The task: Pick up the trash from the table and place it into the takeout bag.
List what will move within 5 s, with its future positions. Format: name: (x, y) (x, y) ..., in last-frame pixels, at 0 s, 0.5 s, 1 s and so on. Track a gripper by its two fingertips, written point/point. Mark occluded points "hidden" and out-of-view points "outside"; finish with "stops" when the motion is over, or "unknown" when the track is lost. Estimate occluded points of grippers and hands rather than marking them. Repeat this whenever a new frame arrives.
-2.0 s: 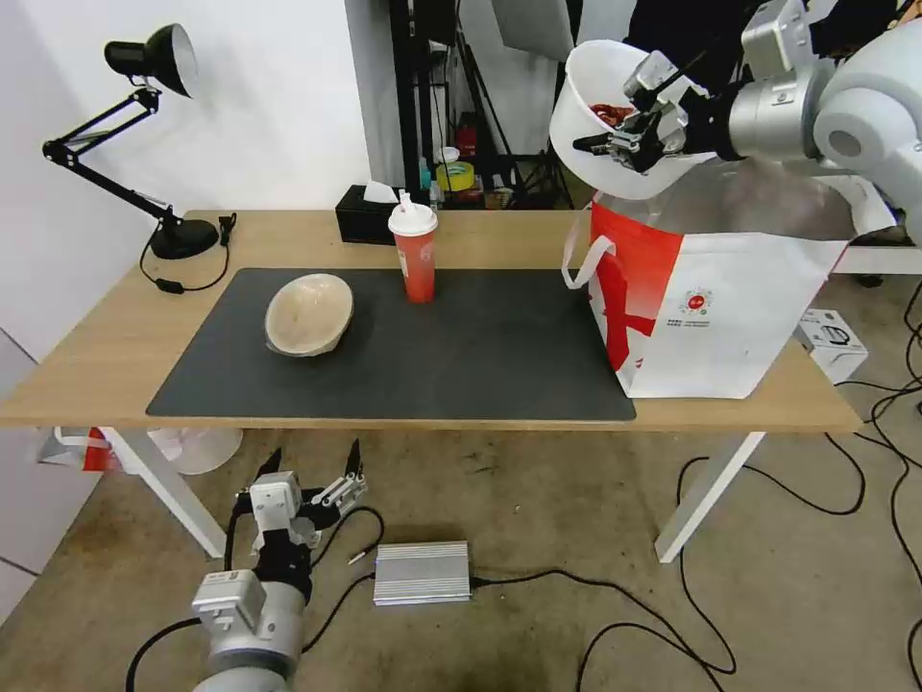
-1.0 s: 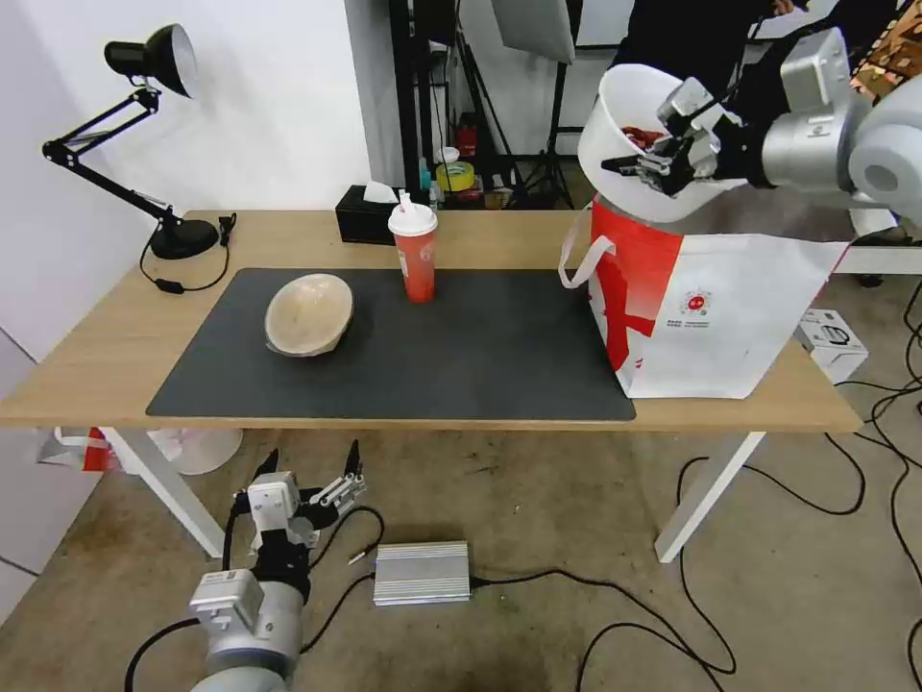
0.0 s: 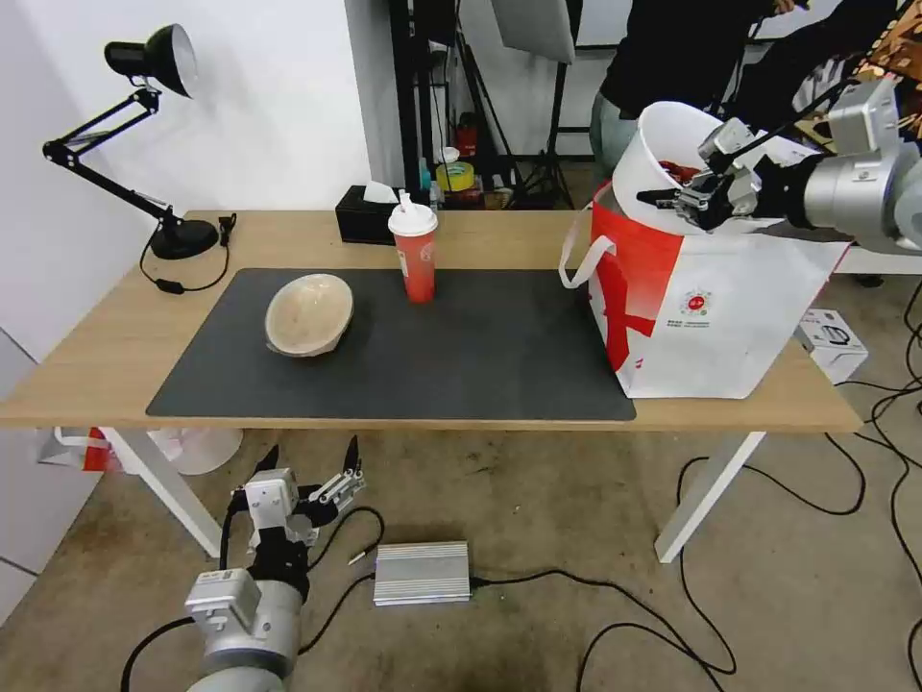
right gripper: (635, 197)/(641, 192) (637, 199)/(643, 193) (634, 200)/(650, 185) (626, 211)/(666, 170) (617, 210)/(669, 161) (601, 208)/(657, 160) (582, 209)/(642, 162) (562, 217)/(626, 174) (550, 222)/(617, 181) (537, 226)/(608, 187) (529, 253)/(602, 214)

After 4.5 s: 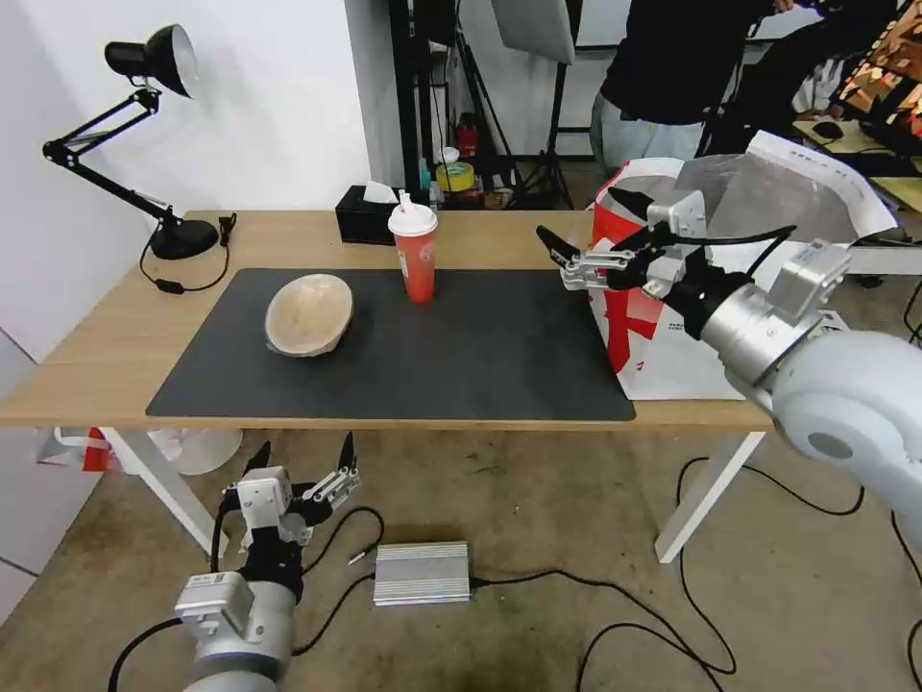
right gripper: (537, 226)/(608, 187) (529, 253)/(602, 214) (521, 280)/(596, 241) (526, 299)/(604, 265) (531, 319)/(610, 290) (536, 342)/(616, 318) (540, 365)/(621, 346) (547, 376)/(630, 361) (555, 379)/(638, 366) (554, 395)/(638, 387) (553, 412)/(637, 407)

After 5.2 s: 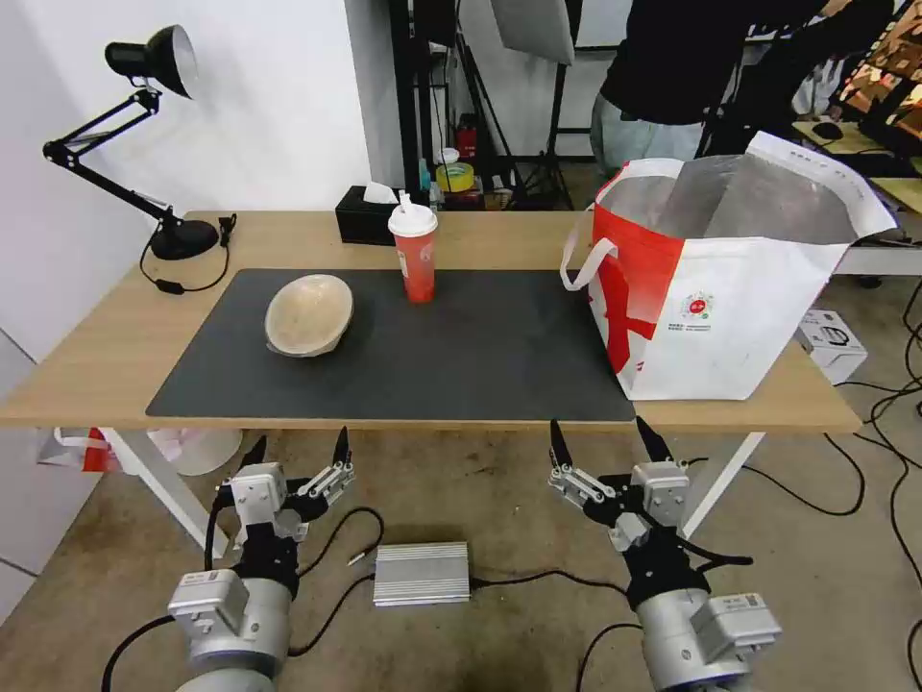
right gripper: (553, 418)/(637, 415) (550, 429)/(634, 427) (546, 426)/(630, 420) (541, 412)/(627, 402) (536, 399)/(624, 384) (527, 391)/(615, 370) (511, 391)/(595, 359) (496, 391)/(573, 358) (478, 367)/(553, 335) (461, 343)/(532, 313) (448, 330)/(519, 298)

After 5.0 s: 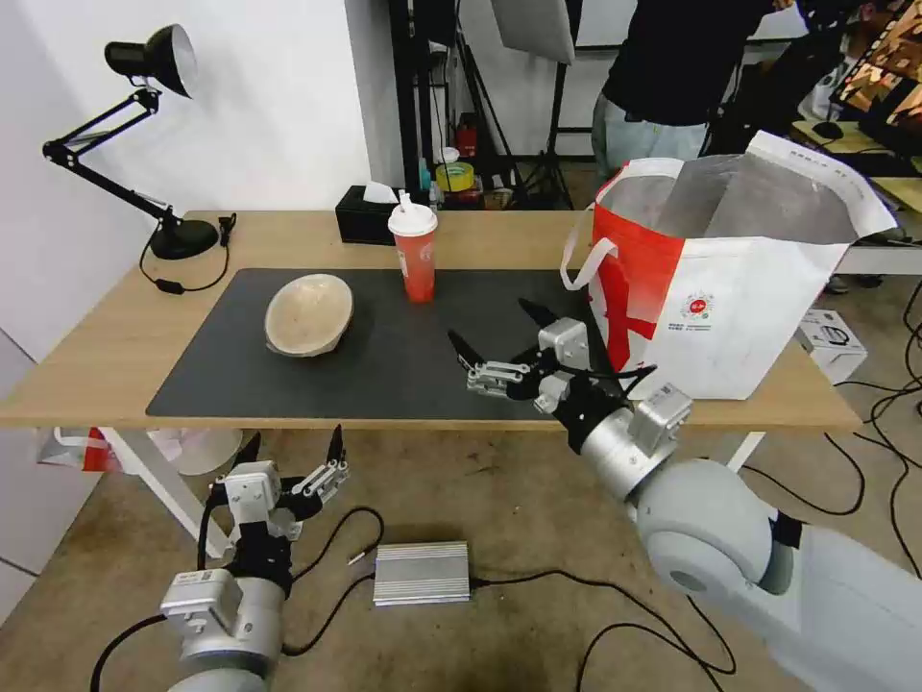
right gripper: (448, 330)/(519, 298) (441, 316)/(511, 285) (434, 304)/(503, 274) (428, 300)/(497, 270) (423, 296)/(489, 268) (414, 286)/(481, 260) (407, 279)/(474, 253) stops

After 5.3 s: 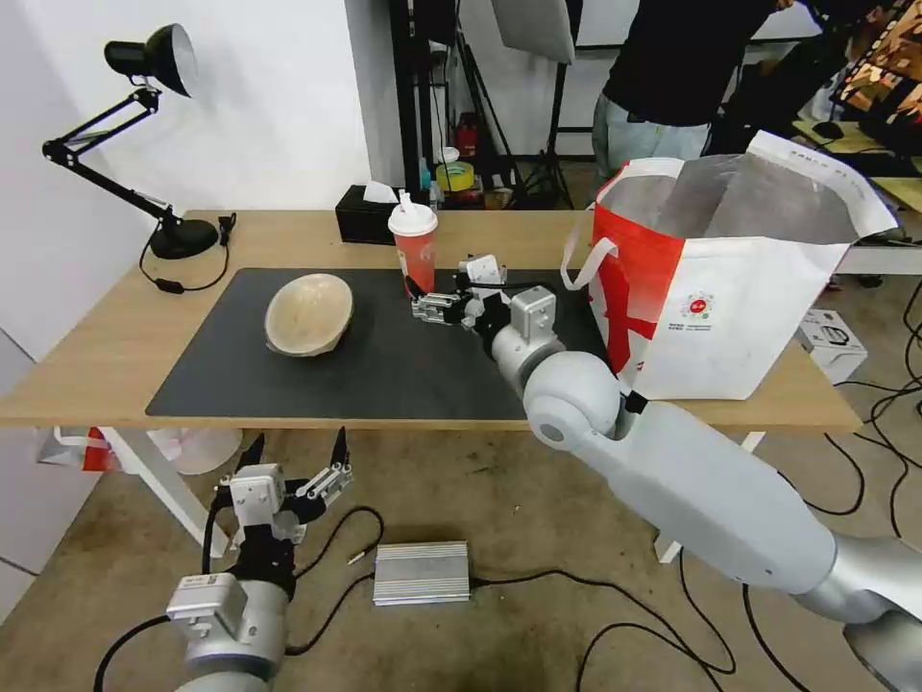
right gripper: (405, 275)/(468, 255) (400, 269)/(459, 249) (394, 263)/(451, 243) (393, 259)/(447, 240) (397, 259)/(448, 240) (398, 259)/(448, 240) (399, 259)/(448, 241) (393, 254)/(442, 236) (389, 251)/(438, 234) stops

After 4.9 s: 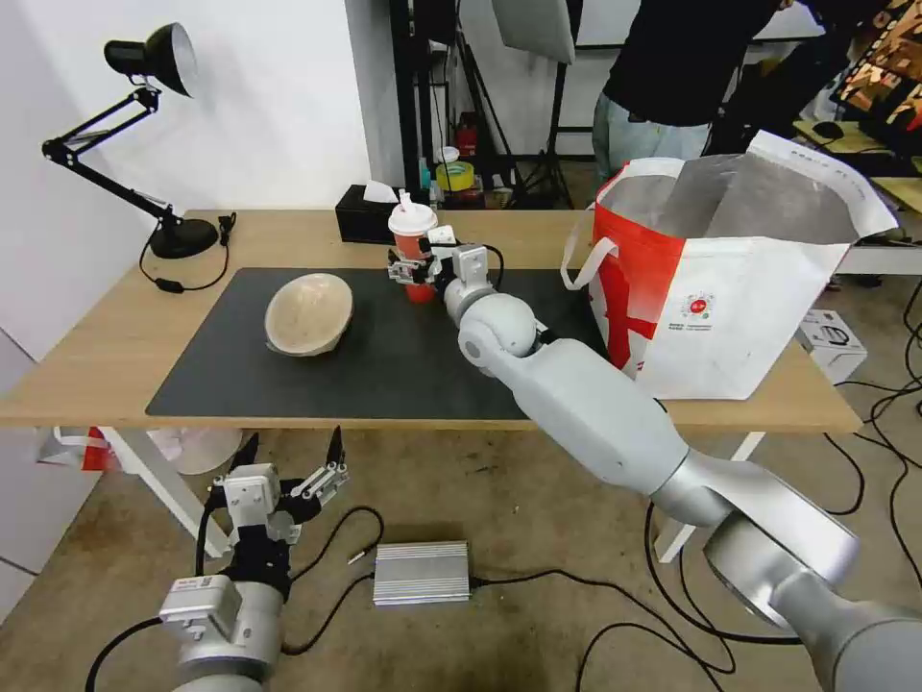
red drink cup with white lid: (415, 251) (415, 251) (415, 251) (415, 251) (415, 251) (414, 250) (413, 250) (412, 249) (412, 243) (419, 234) (425, 229)
right gripper: (389, 248)/(436, 232) (387, 247)/(434, 231) (385, 246)/(432, 230) (386, 244)/(432, 229) (386, 244)/(431, 229) (390, 242)/(426, 231) (397, 240)/(418, 233) (401, 239)/(413, 235) (405, 233)/(417, 230) (412, 223)/(423, 220) (418, 218)/(429, 215)

